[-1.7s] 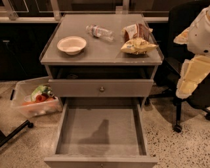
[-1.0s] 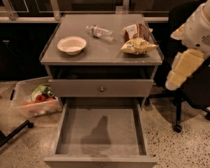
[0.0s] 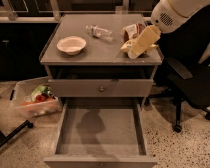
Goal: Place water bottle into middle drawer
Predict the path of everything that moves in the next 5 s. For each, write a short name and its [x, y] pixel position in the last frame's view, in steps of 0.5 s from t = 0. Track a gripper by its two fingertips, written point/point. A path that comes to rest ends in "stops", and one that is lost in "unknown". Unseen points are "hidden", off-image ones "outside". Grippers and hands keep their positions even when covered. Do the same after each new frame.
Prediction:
robot gripper with yellow fingers: [131, 56]/[145, 30] [127, 53]/[142, 28] [116, 41]/[131, 19] [98, 26]/[112, 9] [82, 18]/[95, 5] [76, 17]/[89, 5] [83, 26]/[93, 14] [89, 33]/[98, 22] [94, 36]/[102, 26] [93, 39]/[102, 27] [92, 41]/[102, 28]

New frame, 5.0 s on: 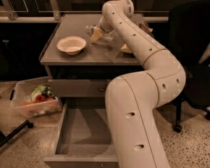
clear plastic water bottle: [100, 33] [100, 33] [100, 33] [100, 32] [101, 28] [104, 16] [106, 11] [109, 11] [110, 24] [110, 35] [105, 44]
robot gripper with yellow fingers: [92, 41]/[102, 28] [94, 40]/[102, 28] [96, 39]/[102, 29] [97, 36]/[102, 28] [98, 33]/[103, 24] [100, 22]/[105, 12] [102, 17]/[107, 5] [104, 17]/[111, 4] [105, 30]/[112, 17] [106, 42]/[113, 28] [103, 52]/[109, 37]

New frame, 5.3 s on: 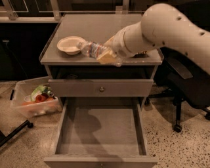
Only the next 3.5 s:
clear plastic water bottle: [100, 53] [91, 76] [85, 94] [86, 98] [87, 110] [90, 120] [93, 130] [94, 131]
robot gripper with yellow fingers: [99, 61]/[105, 45] [90, 84]/[94, 68] [84, 102]/[87, 86] [85, 105]/[87, 90] [87, 116]/[89, 103] [90, 126]/[91, 113] [93, 135]/[94, 122] [92, 136]/[93, 124]

